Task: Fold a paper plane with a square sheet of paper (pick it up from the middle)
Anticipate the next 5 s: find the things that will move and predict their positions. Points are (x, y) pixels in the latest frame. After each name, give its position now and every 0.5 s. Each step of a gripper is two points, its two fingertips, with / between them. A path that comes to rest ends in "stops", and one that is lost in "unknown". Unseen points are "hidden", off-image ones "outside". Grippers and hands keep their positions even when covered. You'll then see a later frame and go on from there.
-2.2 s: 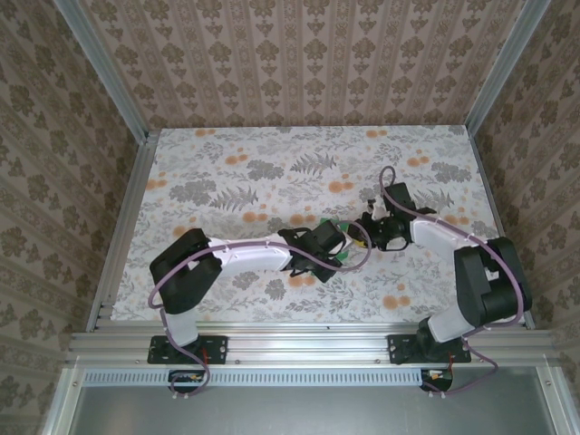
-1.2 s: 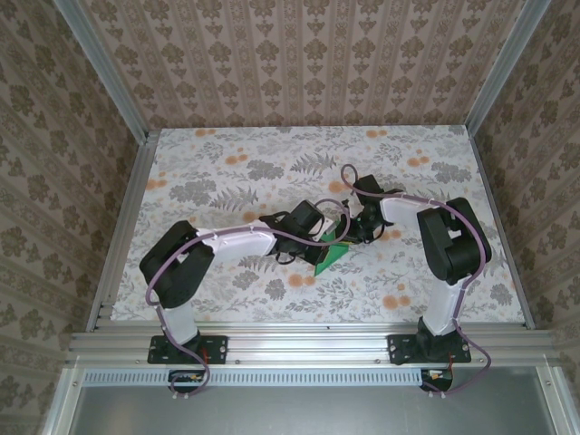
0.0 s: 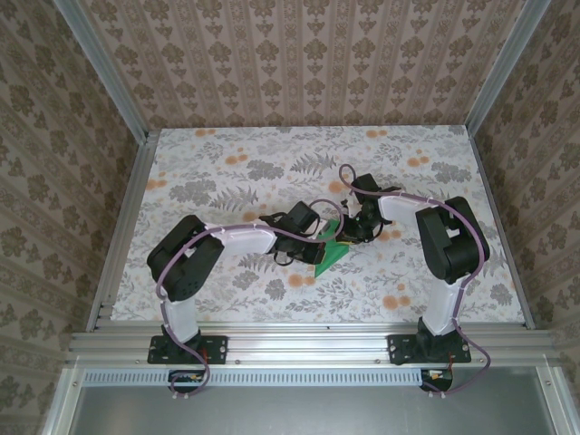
robot's right gripper: (337, 242)/(340, 242) (338, 242)/(340, 242) (344, 228)/(349, 229) (333, 255)/(334, 255) (338, 240)/(339, 241) (338, 234)/(339, 234) (338, 234)/(339, 235) (338, 235)/(340, 236) (346, 230)/(348, 231) (331, 249)/(333, 250) (331, 258)/(333, 259)

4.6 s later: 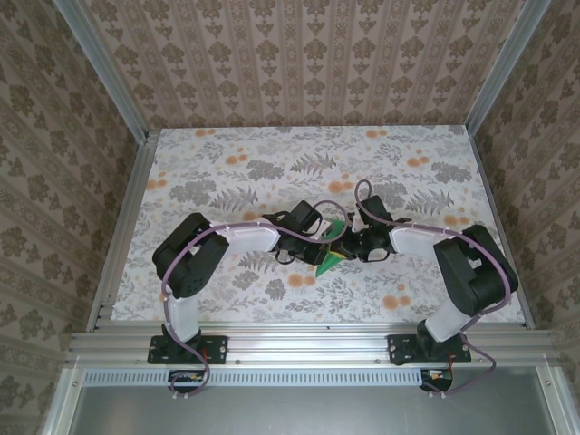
robot's left gripper: (321, 259)/(322, 259) (321, 259)/(322, 259) (322, 259)/(322, 259) (325, 258)/(325, 259) (325, 259)/(325, 259) (325, 259)/(326, 259) (325, 259)/(326, 260) (326, 260)/(326, 260) (326, 261)/(326, 261) (321, 259)/(326, 261) (334, 262)/(338, 264)
robot's right gripper: (330, 251)/(331, 252) (332, 259)/(333, 259) (333, 259)/(335, 260) (340, 254)/(342, 255) (346, 247)/(348, 248) (349, 248)/(350, 249) (353, 243)/(355, 244) (363, 237)/(366, 238) (339, 243)/(341, 245) (339, 251)/(341, 251) (339, 251)/(341, 251)

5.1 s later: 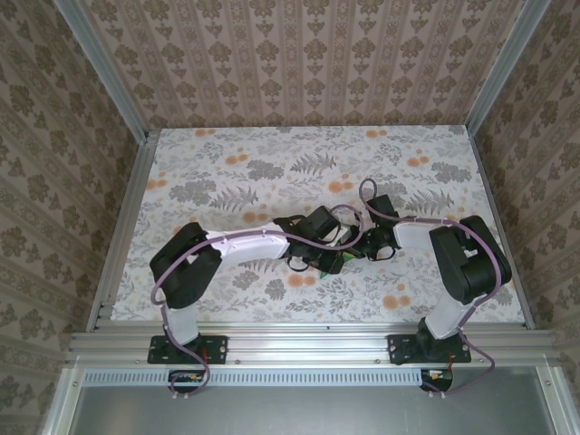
robot's left gripper: (336, 267)/(339, 268) (336, 268)/(339, 270) (327, 270)/(330, 271) (324, 272)/(326, 273) (317, 279)/(319, 280) (312, 271)/(314, 272) (328, 255)/(328, 255) stops
robot's right gripper: (339, 251)/(341, 251) (339, 251)/(340, 251) (339, 250)/(340, 251) (339, 250)/(340, 251) (339, 250)/(340, 251) (339, 250)/(340, 251) (339, 249)/(341, 250) (338, 258)/(340, 259) (333, 264)/(335, 264) (328, 267)/(329, 267) (320, 269)/(322, 270)

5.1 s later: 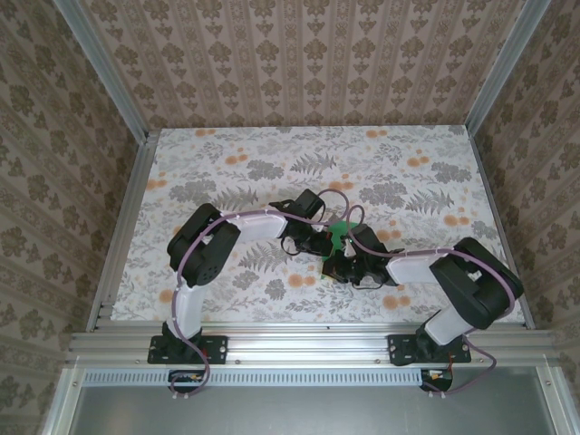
robot's left gripper: (328, 254)/(329, 254) (328, 254)/(329, 254) (328, 254)/(329, 254) (328, 254)/(328, 254) (328, 254)/(328, 254) (324, 254)/(326, 254) (323, 254)/(324, 254) (323, 254)/(323, 254) (320, 251)/(326, 253) (314, 267)/(326, 273) (317, 268)/(332, 277)
robot's right gripper: (321, 272)/(323, 273) (321, 274)/(323, 275) (333, 259)/(334, 260) (335, 257)/(336, 258) (343, 249)/(344, 250) (347, 245)/(353, 249) (344, 250)/(351, 255) (336, 247)/(342, 251) (337, 251)/(339, 251) (336, 257)/(337, 257) (336, 255)/(337, 256)

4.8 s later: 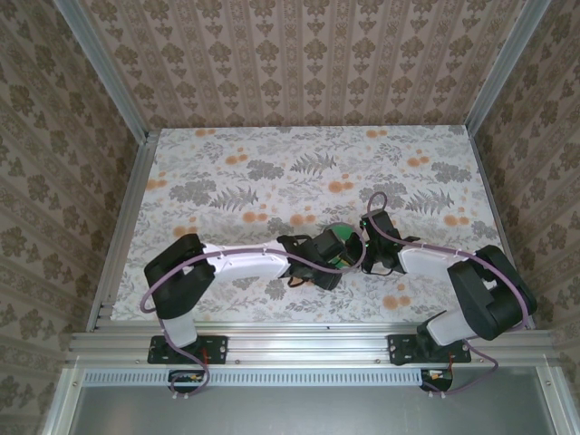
robot's left gripper: (318, 269)/(332, 277) (318, 267)/(333, 275) (316, 266)/(331, 275) (317, 265)/(330, 273) (318, 269)/(326, 273) (317, 268)/(324, 272) (318, 267)/(323, 271) (317, 267)/(322, 270) (320, 270)/(320, 270) (315, 269)/(316, 269) (316, 266)/(316, 267)
robot's right gripper: (336, 255)/(337, 256) (336, 255)/(337, 256) (336, 255)/(337, 256) (336, 256)/(337, 257) (336, 256)/(337, 257) (336, 255)/(337, 256) (336, 255)/(336, 255) (336, 255)/(336, 255) (334, 253)/(338, 257) (335, 243)/(342, 247) (328, 248)/(331, 250)

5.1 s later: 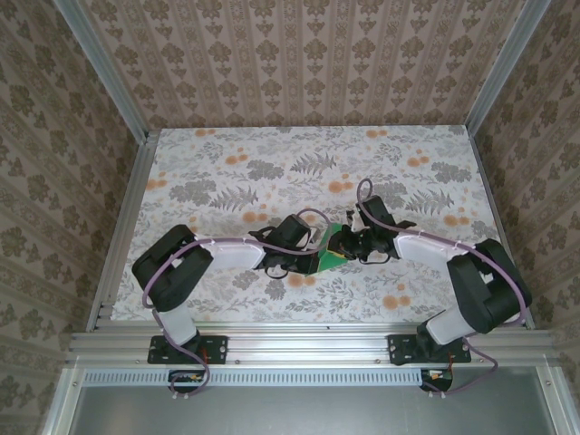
robot's left gripper: (316, 266)/(316, 266) (314, 267)/(318, 267) (311, 266)/(318, 268) (308, 267)/(313, 269) (310, 265)/(310, 265) (310, 265)/(311, 265) (306, 263)/(314, 266) stops

